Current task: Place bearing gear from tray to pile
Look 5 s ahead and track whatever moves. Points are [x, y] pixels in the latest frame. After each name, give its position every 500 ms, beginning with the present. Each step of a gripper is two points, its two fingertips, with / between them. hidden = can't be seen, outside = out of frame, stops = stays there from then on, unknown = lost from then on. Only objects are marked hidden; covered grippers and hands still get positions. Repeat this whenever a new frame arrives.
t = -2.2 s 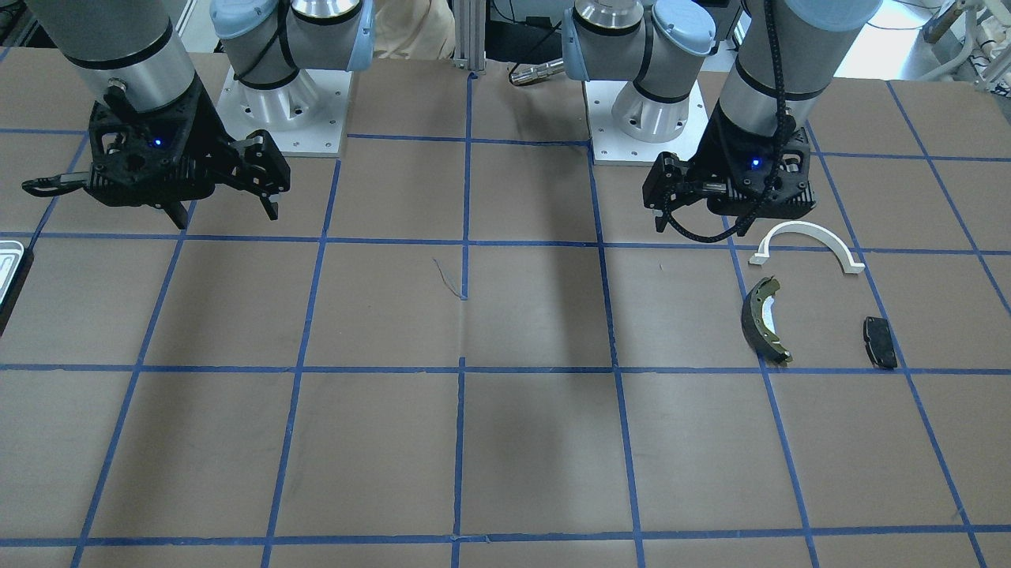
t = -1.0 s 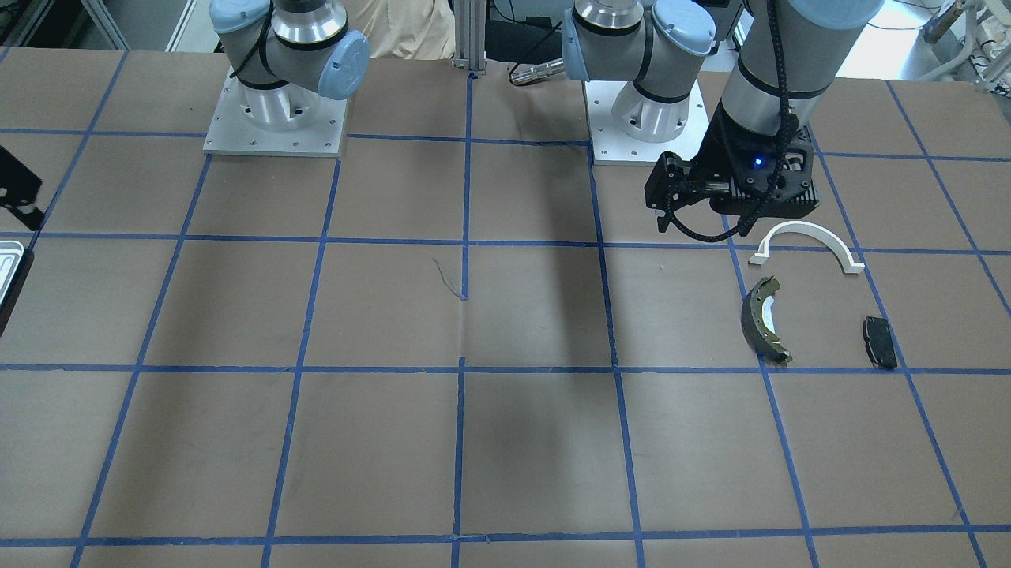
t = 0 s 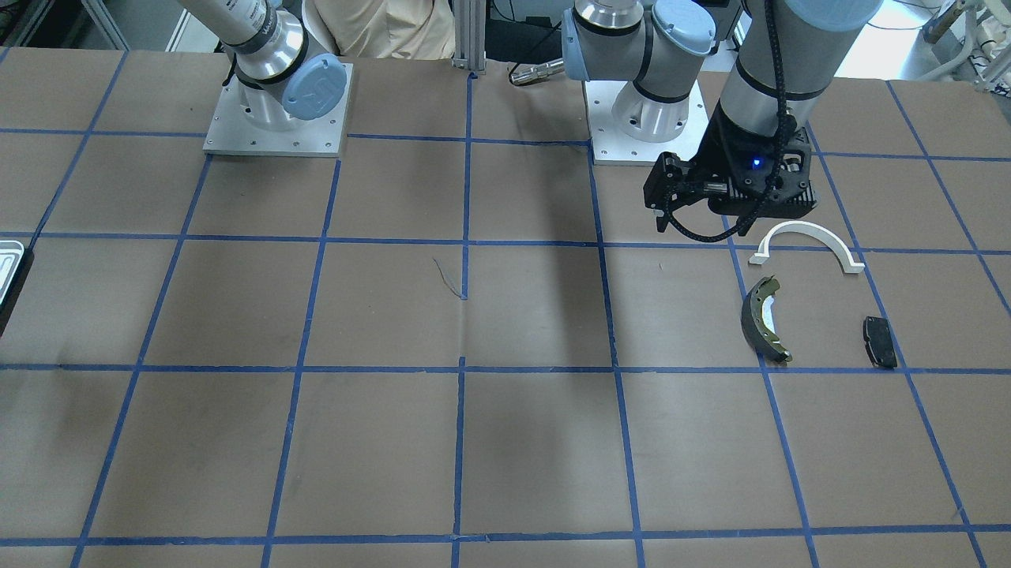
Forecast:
robot's left gripper: [734, 233]/[661, 229] [732, 233]/[660, 229] [727, 230]/[656, 226] [725, 230]/[655, 225] [725, 232]/[654, 228] [726, 231]/[656, 228] [728, 233]/[657, 229] [728, 234]/[657, 229] [732, 233]/[660, 229] [731, 239]/[660, 235] [728, 260]/[658, 258]
robot's right gripper: outside outside outside outside outside outside outside [203, 399]/[186, 399] [432, 385]/[417, 386] [516, 354]/[498, 355] [484, 349]/[427, 354]

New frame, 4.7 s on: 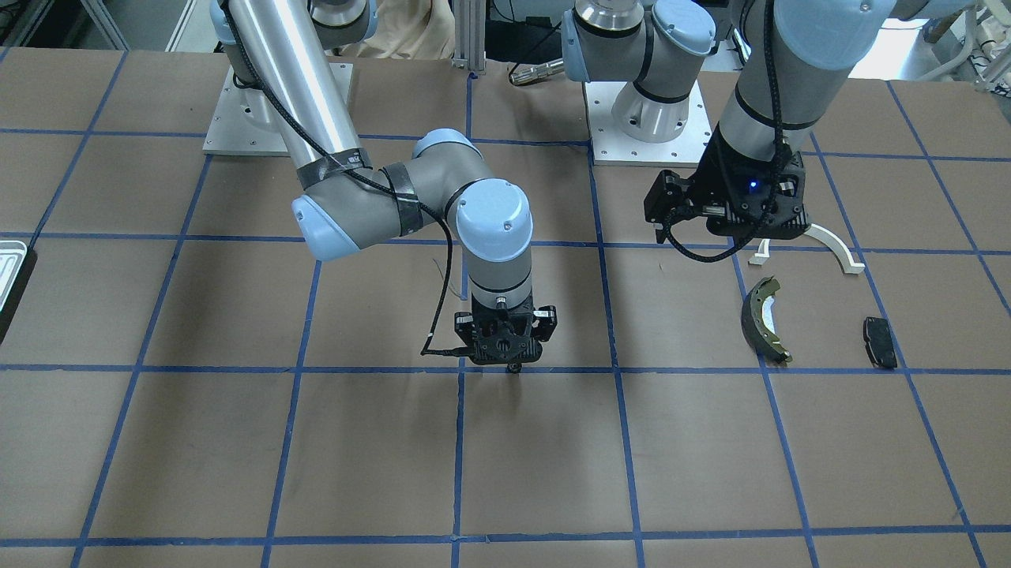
robot's left gripper: [730, 244]/[660, 240] [718, 271]/[649, 271] [639, 321]/[575, 323] [563, 360]/[504, 358] [540, 369]/[487, 366] [530, 366]/[495, 364] [524, 363]/[504, 362] [539, 360]/[525, 360] [656, 373]/[640, 373] [784, 369]/[768, 369] [817, 351]/[801, 351]
robot's right gripper: [523, 349]/[490, 351] [430, 362]/[368, 365] [221, 408]/[151, 400] [16, 372]/outside outside outside outside outside outside outside outside

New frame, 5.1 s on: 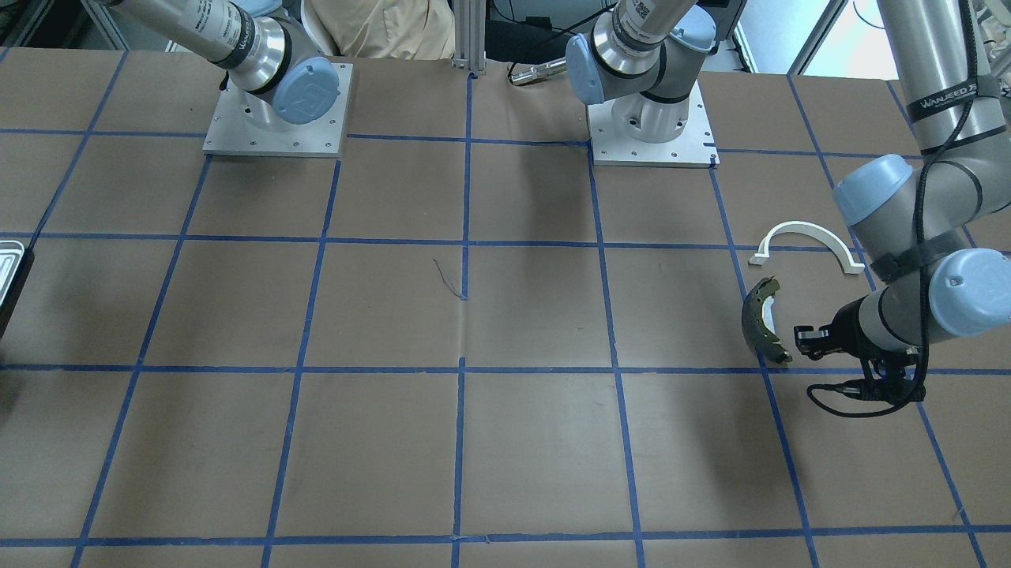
robot's left gripper: [818, 349]/[803, 349] [834, 341]/[820, 340] [817, 330]/[803, 330] [817, 323]/[804, 323] [812, 322]/[799, 322] [810, 322]/[797, 322] [832, 325]/[794, 323] [868, 355]/[810, 351] [739, 378]/[676, 378] [608, 367]/[547, 361] [559, 354]/[504, 348]
robot's right gripper: outside outside [9, 374]/outside [263, 397]/[246, 395] [475, 351]/[460, 350] [523, 336]/[501, 333] [500, 347]/[441, 340] [344, 319]/[273, 314] [257, 220]/[171, 213] [256, 207]/[170, 203] [264, 210]/[181, 205]

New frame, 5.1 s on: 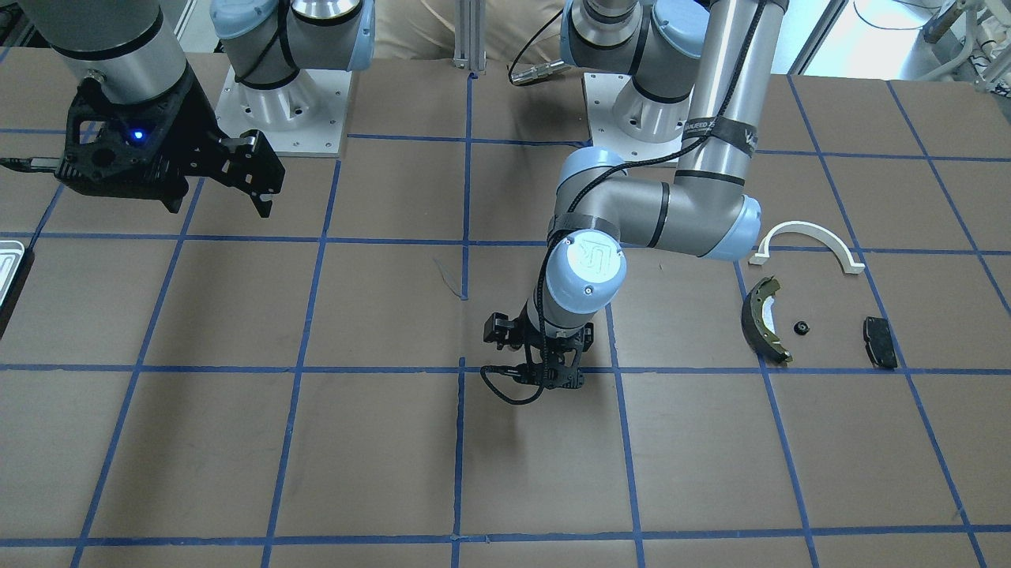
robot's left gripper: [555, 350]/[501, 345] [545, 345]/[494, 341] [536, 345]/[500, 342] [525, 346]/[511, 345] [586, 378]/[571, 378] [757, 396]/[742, 396] [850, 357]/[837, 357] [841, 339]/[828, 339] [828, 333]/[817, 333] [820, 327]/[809, 327] [820, 327]/[809, 327]

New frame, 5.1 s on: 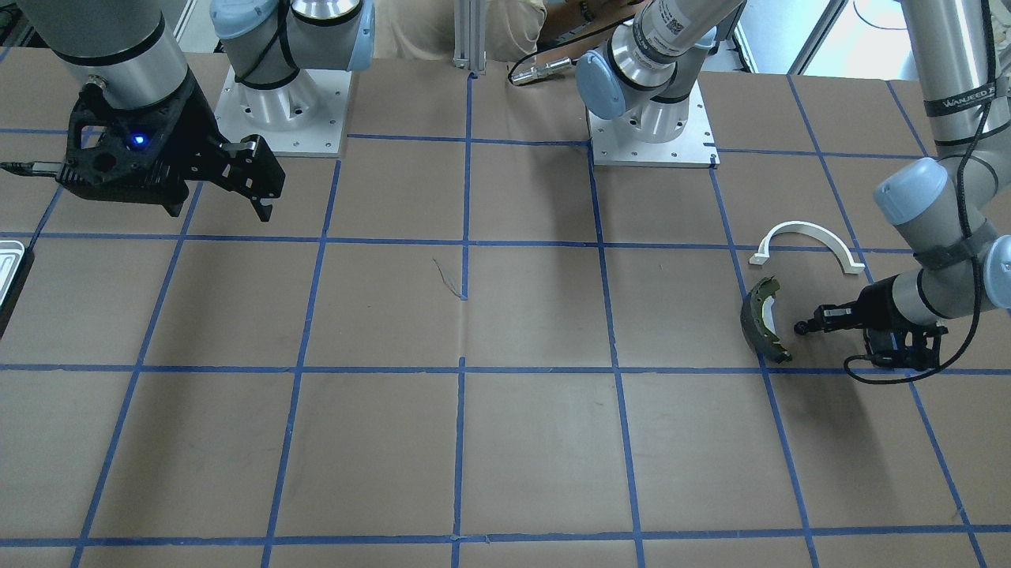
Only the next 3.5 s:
robot's left gripper: [820, 327]/[809, 327] [828, 326]/[805, 326] [851, 324]/[807, 324] [891, 311]/[835, 310] [883, 300]/[813, 295] [824, 287]/[748, 283] [758, 259]/[682, 252] [733, 239]/[660, 231]

